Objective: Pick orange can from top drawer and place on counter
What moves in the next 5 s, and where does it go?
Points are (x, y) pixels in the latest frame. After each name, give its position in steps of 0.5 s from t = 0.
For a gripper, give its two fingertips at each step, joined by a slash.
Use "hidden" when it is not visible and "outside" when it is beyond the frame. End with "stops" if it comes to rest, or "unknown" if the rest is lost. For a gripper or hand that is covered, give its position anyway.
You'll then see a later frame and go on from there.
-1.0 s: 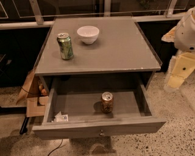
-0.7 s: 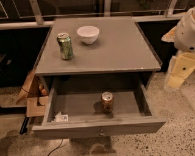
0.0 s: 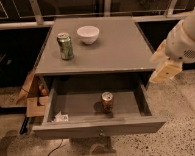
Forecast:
robot gripper: (151, 80)/(151, 60) (138, 79)/(139, 75) (125, 88)/(126, 84) (124, 89)/(125, 86) (124, 94)/(125, 90) (120, 99)/(122, 91) (117, 108)/(122, 87) (113, 111)/(119, 85) (108, 111)/(114, 88) (103, 111)/(108, 89) (101, 108)/(105, 92)

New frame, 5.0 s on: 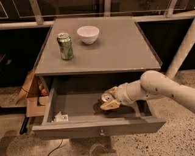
orange can: (106, 104) (106, 104) (106, 105) (106, 95) (105, 79) (105, 78) (104, 71) (105, 63) (105, 55) (105, 51) (105, 51)
robot gripper: (101, 108)/(105, 92) (101, 107)/(105, 92) (101, 108)/(105, 93) (100, 98)/(104, 84) (98, 81)/(102, 67) (98, 79)/(102, 66) (97, 72)/(101, 58) (97, 64)/(102, 50) (97, 55)/(102, 42) (97, 50)/(102, 39) (98, 50)/(103, 39)

